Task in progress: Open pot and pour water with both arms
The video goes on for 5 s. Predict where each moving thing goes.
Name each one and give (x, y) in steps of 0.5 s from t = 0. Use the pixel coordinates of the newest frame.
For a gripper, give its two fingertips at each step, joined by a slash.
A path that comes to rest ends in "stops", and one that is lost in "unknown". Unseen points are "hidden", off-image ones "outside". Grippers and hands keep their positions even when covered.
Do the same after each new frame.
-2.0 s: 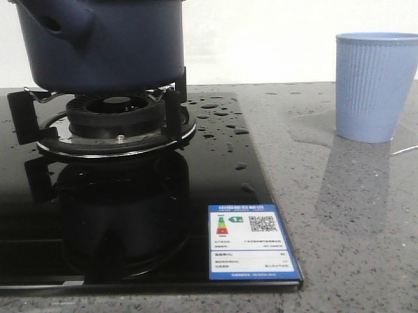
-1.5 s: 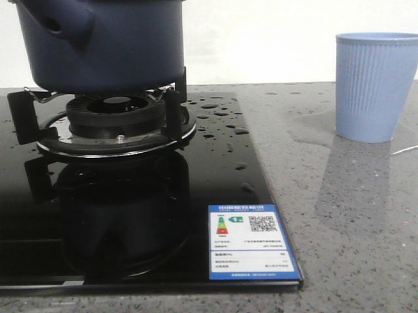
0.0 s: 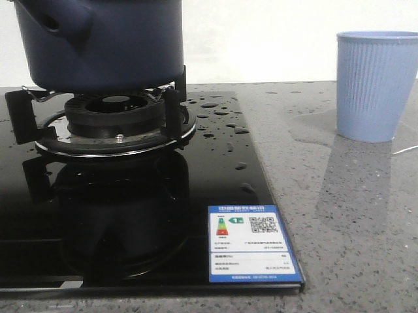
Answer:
right gripper: outside outside outside outside outside outside outside outside outside (371, 43)/(409, 40) (344, 67)/(392, 62)

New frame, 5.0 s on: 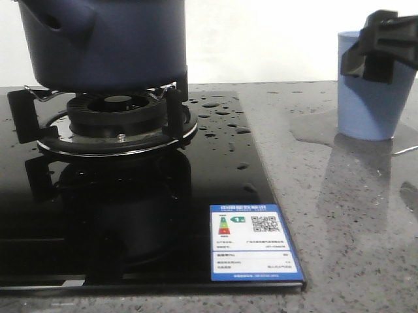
light blue ribbed cup: (375, 85) (370, 84) (306, 0) hidden hidden hidden hidden hidden hidden (367, 33) (362, 72)
right gripper: (344, 67)/(392, 63) (329, 69)/(379, 65) outside outside outside outside outside outside outside (328, 18)/(379, 14) (319, 45)/(374, 44)

